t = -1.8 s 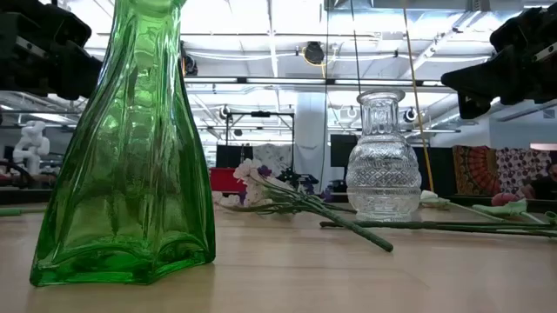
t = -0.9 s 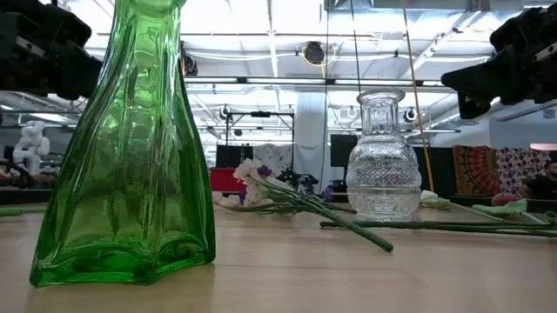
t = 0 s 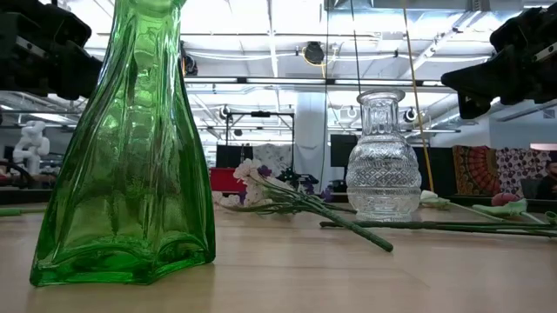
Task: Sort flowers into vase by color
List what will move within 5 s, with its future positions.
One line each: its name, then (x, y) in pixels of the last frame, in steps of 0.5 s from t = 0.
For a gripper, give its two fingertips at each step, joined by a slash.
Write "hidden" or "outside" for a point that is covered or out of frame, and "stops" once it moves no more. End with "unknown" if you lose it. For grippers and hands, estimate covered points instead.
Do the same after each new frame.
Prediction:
pale pink flower bunch: (283, 198) (283, 198) (283, 198) (283, 198) (283, 198) (283, 198) (283, 198) (283, 198) (283, 198) (274, 203) (272, 122)
robot's left gripper: (135, 82)/(134, 81) (135, 82)/(134, 81) (137, 67)/(135, 66) (162, 33)/(162, 32) (219, 49)/(220, 48) (260, 21)/(261, 21) (266, 62)/(268, 61) (255, 147)/(281, 142) (263, 200)/(296, 195) (270, 215)/(277, 214) (272, 140)/(273, 140)
robot's right gripper: (442, 79)/(442, 79) (432, 84)/(432, 84) stops

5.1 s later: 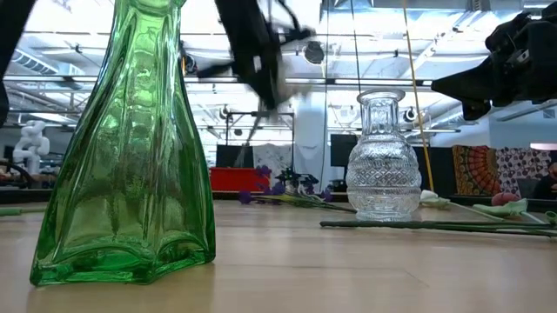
pale pink flower bunch: (272, 101) (237, 9) hidden hidden hidden (141, 66) (146, 100) (146, 100) (152, 113) stops
robot's left gripper: (271, 104)/(272, 104) outside outside outside outside outside outside outside outside outside outside

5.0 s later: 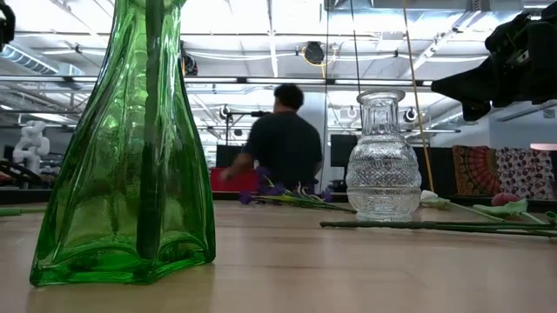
dark pink tulip: (515, 208) (515, 208) (515, 208) (515, 208) (515, 208) (502, 197) (488, 187) (474, 177) (422, 103) (370, 30) (365, 35)
robot's left gripper: outside (120, 3)/(120, 3) (102, 70)/(102, 70) (123, 142)/(122, 142) (155, 135)/(155, 135) (144, 135)/(143, 135) (149, 133)/(149, 133) (172, 103)/(172, 103) (176, 93)/(176, 93) stops
robot's right gripper: (431, 87)/(431, 87) (431, 87)/(431, 87) (431, 87)/(431, 87) (409, 81)/(409, 81) (483, 120)/(483, 120) (516, 190)/(533, 191) (506, 224)/(533, 227) (470, 169)/(471, 169) (390, 9)/(390, 9) outside outside

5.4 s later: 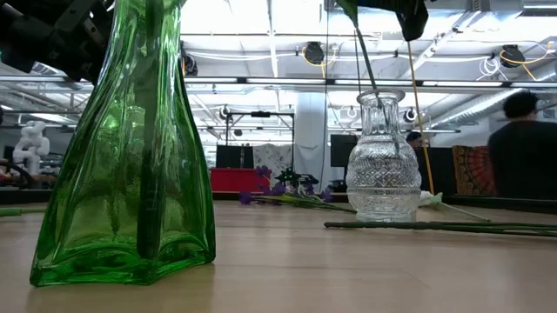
dark pink tulip: (360, 39) (347, 60) (344, 69) stops
robot's left gripper: (177, 91)/(177, 91) (177, 91)/(177, 91) (180, 91)/(180, 91) (174, 83)/(175, 83) (139, 127)/(140, 127) (131, 167)/(140, 166) (129, 206)/(150, 204) (118, 213)/(138, 213) (118, 201)/(137, 201) (118, 194)/(139, 193) (124, 196)/(144, 194)
robot's right gripper: outside/(342, 1) (370, 32)/(371, 44) (430, 68)/(434, 76) (454, 99)/(455, 100) (479, 118)/(479, 118) stops

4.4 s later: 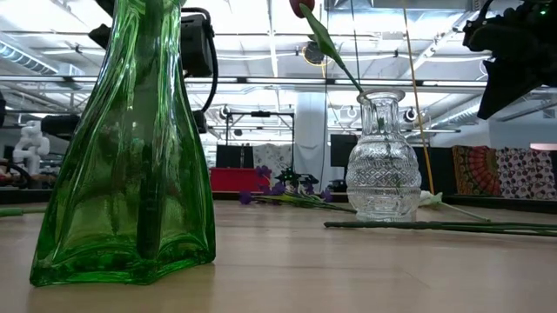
purple flower bunch: (126, 202) (126, 202) (126, 202) (124, 198) (120, 167) (145, 80) (208, 32) (256, 17) (306, 17) (360, 23) (373, 31)
robot's left gripper: (120, 194)/(140, 193) (123, 194)/(144, 193) (126, 212)/(147, 210) (126, 215)/(134, 214) (129, 170)/(131, 169) (168, 79)/(168, 78) (202, 53)/(203, 52) (258, 16)/(258, 15) outside outside (371, 10)/(371, 8)
robot's right gripper: (480, 119)/(480, 119) (480, 118)/(480, 118) (479, 118)/(479, 118) (477, 117)/(477, 117) (470, 114)/(470, 114) (455, 104)/(455, 104) (451, 101)/(451, 101) (449, 100)/(449, 100) (445, 107)/(446, 107) (441, 106)/(441, 106) (441, 106)/(441, 106)

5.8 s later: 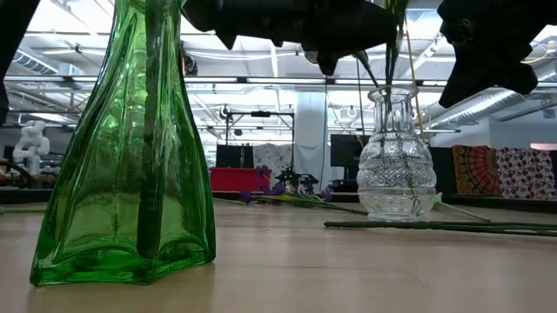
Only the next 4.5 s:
purple flower bunch: (393, 45) (401, 50) (409, 54) stops
white tulip: (440, 204) (440, 204) (440, 204) (440, 204) (440, 204) (440, 204) (440, 204) (457, 203) (457, 100) hidden
robot's left gripper: (397, 31)/(398, 17) (342, 31)/(341, 15) (264, 53)/(261, 38) (228, 64)/(226, 50) (228, 63)/(226, 49) (226, 62)/(224, 46) (222, 68)/(220, 53) (219, 73)/(217, 58) (216, 69)/(212, 56) (204, 78)/(199, 64)
robot's right gripper: (441, 106)/(441, 106) (442, 108)/(443, 108) (444, 118)/(444, 118) (430, 129)/(430, 129) (442, 169)/(442, 169) (442, 198)/(450, 197) (434, 206)/(446, 206) (452, 209)/(453, 209) (466, 109)/(466, 109) (439, 4)/(439, 4)

